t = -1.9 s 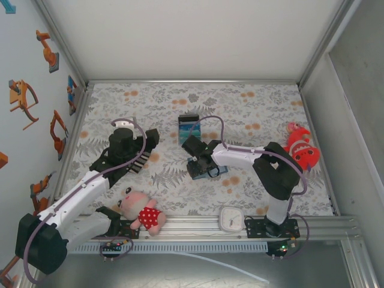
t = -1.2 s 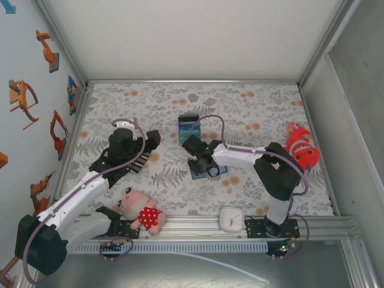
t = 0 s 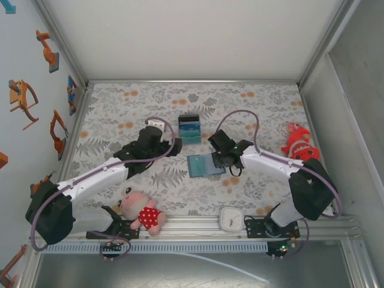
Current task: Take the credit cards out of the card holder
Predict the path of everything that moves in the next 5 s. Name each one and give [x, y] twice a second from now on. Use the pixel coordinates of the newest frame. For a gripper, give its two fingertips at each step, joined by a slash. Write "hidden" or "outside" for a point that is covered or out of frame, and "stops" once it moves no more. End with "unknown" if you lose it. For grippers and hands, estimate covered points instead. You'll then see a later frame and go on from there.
robot's left gripper: [158, 137]/[178, 139] [167, 150]/[186, 155] [175, 153]/[193, 160] [175, 155]/[193, 163] [175, 155]/[193, 163] [175, 155]/[192, 163] [174, 155]/[192, 163] [174, 155]/[192, 163] [174, 155]/[192, 163] [174, 154]/[192, 162] [182, 149]/[200, 158]
robot's right gripper: [219, 160]/[226, 158] [218, 153]/[224, 152] [209, 157]/[214, 157] [207, 159]/[210, 159] [207, 163]/[209, 163] [206, 164]/[208, 164] [205, 164]/[205, 164] [207, 163]/[207, 163] [211, 163]/[211, 163] stops

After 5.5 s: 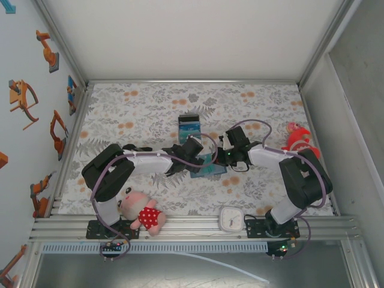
teal credit card: [205, 164] [206, 163] [207, 162] [211, 159] [211, 158] [207, 159] [202, 159] [197, 152] [192, 146] [193, 137] [196, 138]
robot's left gripper: [181, 151]/[198, 161] [180, 151]/[197, 160] [180, 151]/[198, 160] [176, 150]/[194, 160] [172, 137]/[192, 145] [174, 135]/[189, 144] [191, 148]/[196, 156] [198, 158]/[198, 158] [187, 149]/[187, 149] [185, 139]/[185, 139] [188, 140]/[188, 140]
robot's right gripper: [213, 161]/[213, 161] [212, 160]/[214, 160] [209, 159]/[210, 159] [215, 157]/[215, 157] [217, 152]/[217, 152] [208, 151]/[208, 151] [203, 158]/[203, 158] [205, 159]/[205, 158] [217, 147]/[229, 139] [204, 143]/[211, 138] [201, 140]/[203, 136]

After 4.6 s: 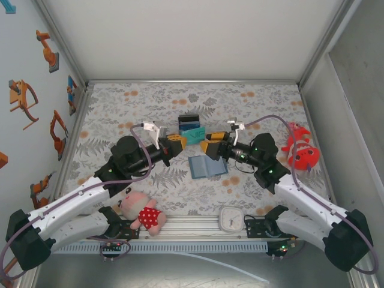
teal credit card: [194, 136] [196, 138] [198, 141] [200, 149] [201, 152] [201, 151] [199, 147] [191, 133] stops
robot's left gripper: [186, 139]/[186, 139] [188, 140]/[188, 140] [182, 137]/[189, 147] [185, 129]/[195, 145] [199, 141]/[202, 151] [199, 153]/[199, 153] [194, 145]/[194, 145] [191, 129]/[191, 129] stops
robot's right gripper: [202, 142]/[208, 136] [201, 139]/[202, 137] [204, 141]/[204, 141] [204, 150]/[204, 150] [204, 155]/[204, 155] [203, 155]/[203, 155] [208, 151]/[213, 144] [219, 140]/[235, 133] [226, 139]/[248, 135] stops

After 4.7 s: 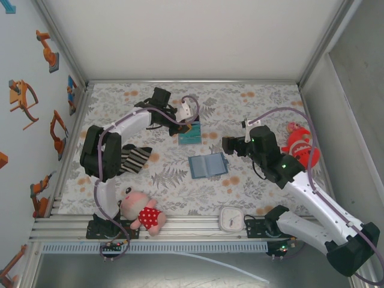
robot's left gripper: [192, 129]/[192, 129] [193, 129]/[193, 129] [192, 132]/[192, 132] [192, 132]/[192, 132] [192, 132]/[192, 132] [192, 133]/[192, 135] [191, 128]/[192, 134] [179, 113]/[187, 129] [139, 128]/[159, 137] [108, 142]/[131, 142] [100, 144]/[123, 141]
robot's right gripper: [228, 137]/[250, 135] [228, 137]/[251, 134] [228, 137]/[251, 135] [229, 138]/[251, 135] [228, 138]/[251, 135] [228, 138]/[251, 136] [228, 138]/[251, 135] [236, 134]/[259, 133] [251, 137]/[276, 140] [267, 140]/[292, 146] [274, 139]/[298, 147]

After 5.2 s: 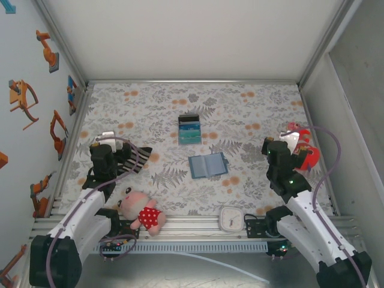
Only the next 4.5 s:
robot's left gripper: [100, 143]/[123, 140] [101, 142]/[123, 139] [105, 137]/[126, 136] [109, 135]/[130, 134] [110, 139]/[130, 138] [105, 132]/[125, 130] [110, 134]/[129, 132] stops
robot's right gripper: [275, 140]/[299, 148] [282, 143]/[305, 153] [283, 147]/[305, 158] [283, 144]/[304, 155] [285, 143]/[306, 155] [287, 141]/[307, 154] [278, 139]/[298, 149] [265, 135]/[285, 140] [257, 134]/[276, 134] [257, 134]/[276, 135]

